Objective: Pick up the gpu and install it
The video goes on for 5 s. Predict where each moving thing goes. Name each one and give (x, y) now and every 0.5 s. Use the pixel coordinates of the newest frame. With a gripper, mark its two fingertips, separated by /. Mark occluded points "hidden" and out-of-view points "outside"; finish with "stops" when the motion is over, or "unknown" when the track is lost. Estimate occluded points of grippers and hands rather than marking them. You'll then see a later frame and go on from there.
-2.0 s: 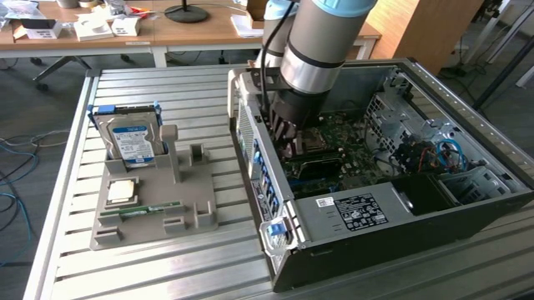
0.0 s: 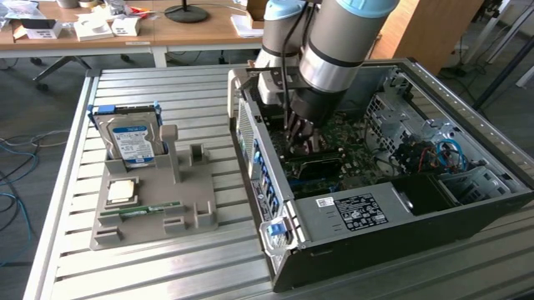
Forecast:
gripper: (290, 155)/(290, 155) (294, 154)/(294, 155) (299, 153)/(299, 154) (302, 153)/(303, 153) (305, 152)/(306, 152) (307, 152)/(308, 152) (307, 152)/(307, 152) (310, 152)/(310, 152) stops

